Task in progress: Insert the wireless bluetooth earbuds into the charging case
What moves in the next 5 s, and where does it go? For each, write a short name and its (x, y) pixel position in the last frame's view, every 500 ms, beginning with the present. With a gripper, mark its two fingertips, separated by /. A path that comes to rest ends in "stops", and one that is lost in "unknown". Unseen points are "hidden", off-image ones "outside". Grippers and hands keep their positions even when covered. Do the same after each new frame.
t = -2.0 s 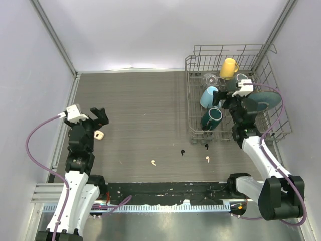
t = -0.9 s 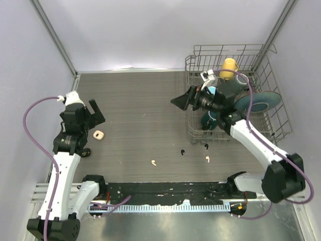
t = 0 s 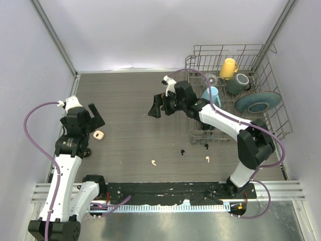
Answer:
cream earbud charging case: (99, 135) (99, 135) (99, 135) (99, 135) (99, 135) (99, 135) (100, 135) (100, 135) (100, 134) (100, 134) (102, 122)
robot's left gripper: (81, 127)/(99, 118) (87, 130)/(103, 121) (92, 137)/(105, 127) (91, 137)/(101, 126) (93, 137)/(101, 127) (94, 136)/(100, 128) (94, 136)/(102, 126) (93, 137)/(101, 128) (95, 136)/(102, 129) (95, 135)/(101, 130) (97, 123)/(101, 116)
robot's right gripper: (149, 114)/(161, 109) (150, 113)/(162, 107) (153, 110)/(165, 103) (157, 107)/(170, 100) (158, 106)/(171, 100) (159, 105)/(173, 99) (159, 105)/(174, 99) (159, 106)/(173, 101) (159, 107)/(173, 102) (159, 108)/(173, 103) (155, 111)/(166, 110)

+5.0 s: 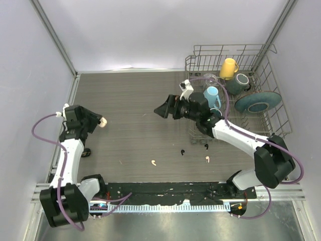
cream earbud charging case: (102, 122) (116, 124) (121, 125) (123, 125) (124, 125) (124, 125) (129, 128) (142, 126) (153, 125) (156, 125) (157, 126)
robot's left gripper: (97, 123)/(101, 116) (112, 124)/(115, 118) (118, 125)/(121, 119) (120, 125)/(123, 119) (121, 124)/(124, 118) (121, 124)/(124, 118) (120, 124)/(129, 114) (132, 109)/(139, 111) (146, 117)/(150, 123) (154, 124)/(157, 128) (156, 125)/(157, 126)
robot's right gripper: (155, 111)/(166, 110) (138, 127)/(146, 124) (129, 129)/(137, 126) (123, 128)/(129, 125) (123, 126)/(127, 124) (124, 125)/(127, 124) (128, 129)/(131, 127) (154, 117)/(156, 115) (157, 126)/(157, 124) stops

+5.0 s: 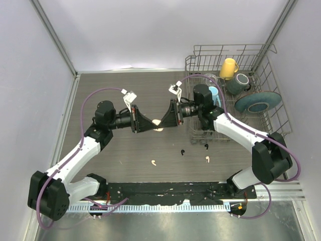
cream earbud charging case: (157, 126) (155, 122) (152, 119) (151, 114) stops
robot's left gripper: (156, 125)/(157, 126) (153, 122)/(154, 123) (150, 119)/(151, 121) (149, 114)/(151, 116) (149, 113)/(151, 115) (149, 112)/(151, 115) (149, 112)/(151, 114) (148, 112)/(152, 115) (150, 111)/(153, 115) (152, 110)/(154, 114) (152, 110)/(156, 115)
robot's right gripper: (158, 127)/(158, 125) (158, 117)/(161, 115) (160, 107)/(164, 115) (156, 106)/(158, 118) (153, 107)/(154, 118) (151, 109)/(151, 117) stops

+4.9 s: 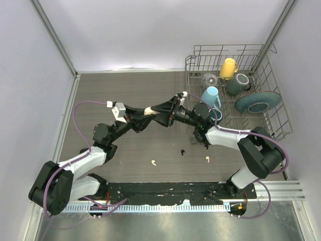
cream earbud charging case: (150, 111) (149, 114) (147, 117) (145, 118) (148, 111) (157, 103) (154, 111) (152, 115) (152, 112) (153, 111) (162, 112)
robot's left gripper: (152, 110)/(155, 115) (153, 111)/(155, 114) (151, 116)/(153, 119) (147, 115)/(150, 119) (151, 109)/(153, 113) (161, 100)/(163, 104) (158, 111)/(159, 115) (155, 113)/(157, 117) (156, 109)/(158, 114) (157, 109)/(159, 113) (166, 111)/(168, 115)
robot's right gripper: (151, 109)/(150, 116) (151, 110)/(149, 117) (150, 114)/(152, 123) (162, 110)/(170, 114) (171, 105)/(182, 108) (185, 107)/(199, 111) (183, 106)/(199, 107) (171, 104)/(186, 103) (172, 119)/(184, 119) (173, 115)/(184, 116) (170, 112)/(180, 111)

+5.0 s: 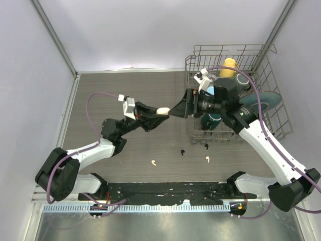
robot's right gripper: (169, 113)/(179, 112) (166, 114)/(175, 113) (166, 114)/(173, 114) (165, 109)/(172, 111) (167, 110)/(173, 113) (167, 113)/(171, 117) (166, 113)/(168, 116) stops

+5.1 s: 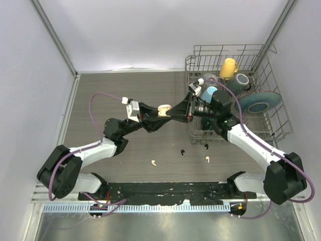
cream earbud charging case: (165, 111) (165, 110) (165, 110) (161, 111) (157, 112) (156, 116) (158, 121) stops
robot's left gripper: (169, 111)/(171, 118) (169, 112)/(171, 116) (169, 112)/(171, 116) (169, 111)/(170, 116) (161, 113)/(163, 117) (159, 116)/(161, 121) (163, 122)/(164, 127) stops
robot's right gripper: (167, 113)/(167, 116) (167, 112)/(167, 115) (167, 113)/(167, 116) (167, 113)/(169, 117) (170, 115)/(174, 120) (190, 117)/(201, 122) (203, 141)/(212, 143) (211, 149)/(217, 152) (213, 151)/(219, 154) (205, 156)/(212, 159) (205, 155)/(213, 158)

